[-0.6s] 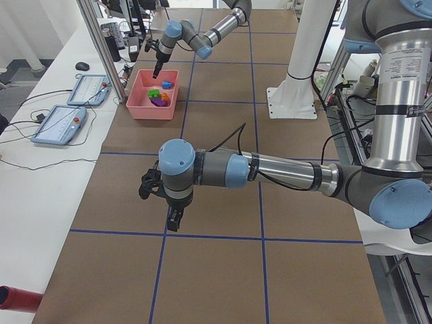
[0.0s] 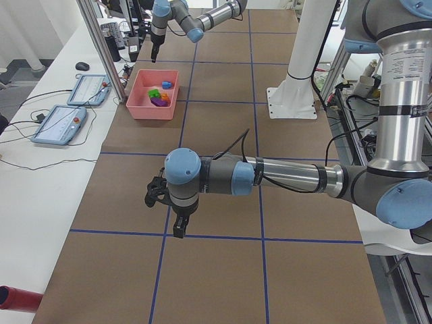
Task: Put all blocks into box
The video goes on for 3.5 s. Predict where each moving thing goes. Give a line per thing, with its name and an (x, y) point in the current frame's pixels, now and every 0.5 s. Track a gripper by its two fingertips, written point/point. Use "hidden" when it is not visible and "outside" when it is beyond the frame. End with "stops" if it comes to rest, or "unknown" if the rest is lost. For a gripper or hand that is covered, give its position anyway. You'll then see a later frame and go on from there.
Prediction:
robot's left gripper: (182, 232)/(190, 207) (186, 239)/(193, 213) (189, 240)/(196, 215) (190, 240)/(197, 214) (195, 238)/(202, 213) stops
robot's right gripper: (155, 62)/(158, 53) (158, 38)/(159, 29) (178, 15)/(177, 8) (203, 6)/outside (217, 6)/(216, 0) (218, 8)/(217, 2) stops

